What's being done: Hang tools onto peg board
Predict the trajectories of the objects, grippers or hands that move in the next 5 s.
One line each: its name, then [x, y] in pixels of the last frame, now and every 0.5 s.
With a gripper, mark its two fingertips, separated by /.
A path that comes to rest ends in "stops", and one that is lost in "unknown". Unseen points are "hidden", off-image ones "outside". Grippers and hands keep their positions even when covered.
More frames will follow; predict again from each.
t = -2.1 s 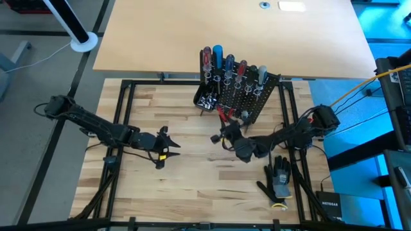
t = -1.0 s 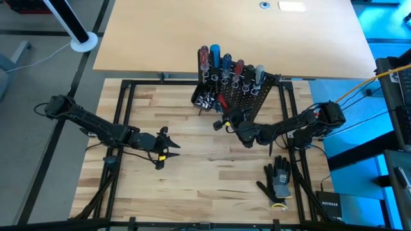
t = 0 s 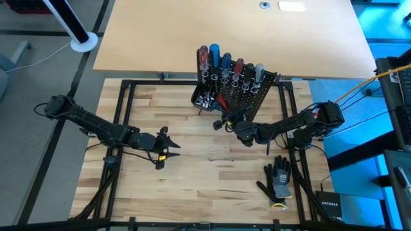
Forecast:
robot's right gripper: [221, 103]/[223, 102] [221, 104]/[223, 103] [222, 106]/[224, 104] [220, 107]/[223, 106] [217, 108]/[224, 104] [210, 133]/[216, 125] [236, 156]/[242, 149] [272, 147]/[279, 142] [273, 142]/[280, 138] [275, 138]/[281, 135] [267, 141]/[273, 139]

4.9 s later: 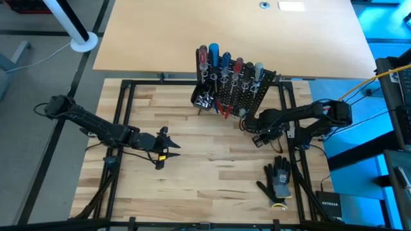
clear safety glasses: [277, 140] [269, 145] [257, 152] [228, 160] [207, 175] [203, 176] [202, 175] [201, 174] stops
robot's left gripper: [180, 148]/[180, 154] [180, 148]/[180, 154] [180, 148]/[180, 154] [183, 150]/[182, 157] [195, 156]/[192, 166] [202, 162]/[200, 172] [203, 159]/[201, 169] [205, 160]/[203, 170] [199, 155]/[197, 166] [200, 164]/[197, 174] [203, 155]/[202, 165]
robot's right gripper: [269, 141]/[274, 138] [265, 147]/[269, 144] [259, 155]/[259, 154] [229, 170]/[229, 169] [202, 186]/[202, 185] [200, 187]/[199, 186] [199, 185]/[199, 184] [196, 186]/[196, 185] stops

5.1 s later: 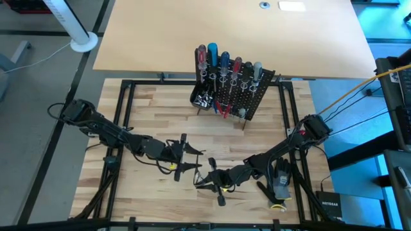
clear safety glasses: [199, 171] [196, 156] [192, 144] [191, 140] [189, 137] [188, 132] [192, 120] [191, 112] [195, 113] [198, 114] [198, 112]
robot's left gripper: [203, 155]/[202, 165] [188, 147]/[188, 156] [183, 146]/[182, 155] [191, 153]/[190, 162] [192, 157]/[192, 157] [189, 147]/[189, 147] [193, 138]/[193, 138] [193, 125]/[193, 125] [197, 124]/[197, 125] [202, 127]/[202, 127] [203, 123]/[203, 124]
robot's right gripper: [196, 187]/[196, 186] [193, 178]/[193, 177] [186, 157]/[186, 156] [186, 157]/[186, 155] [186, 157]/[186, 155] [205, 166]/[206, 160] [220, 169]/[221, 163] [220, 155]/[220, 150] stops

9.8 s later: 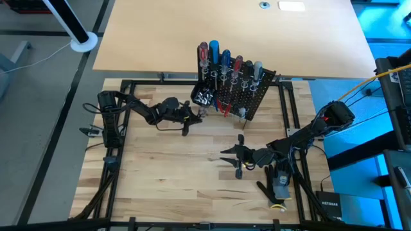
robot's left gripper: [202, 120]/[202, 121] [202, 120]/[202, 121] [202, 119]/[202, 121] [198, 116]/[198, 122] [202, 116]/[203, 123] [201, 112]/[203, 118] [205, 112]/[207, 118] [206, 115]/[206, 115] [206, 115]/[206, 115] [203, 112]/[203, 113] [201, 111]/[202, 114]

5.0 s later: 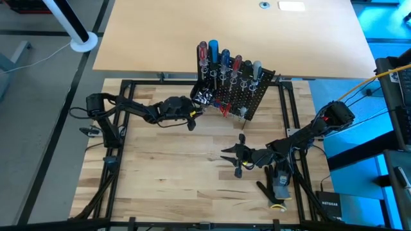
robot's left gripper: [201, 111]/[202, 114] [193, 113]/[194, 119] [184, 118]/[186, 125] [185, 117]/[187, 124] [185, 118]/[186, 124] [185, 118]/[186, 124] [186, 123]/[186, 125] [170, 123]/[170, 123] [165, 121]/[165, 121] [160, 119]/[160, 119] [159, 120]/[159, 120]
robot's right gripper: [221, 157]/[221, 152] [221, 156]/[221, 151] [237, 119]/[240, 115] [245, 100]/[248, 96] [249, 94]/[252, 90] [245, 99]/[248, 95] [233, 130]/[233, 130] [242, 134]/[242, 134] [245, 136]/[245, 136] [250, 133]/[250, 133] [254, 130]/[254, 130]

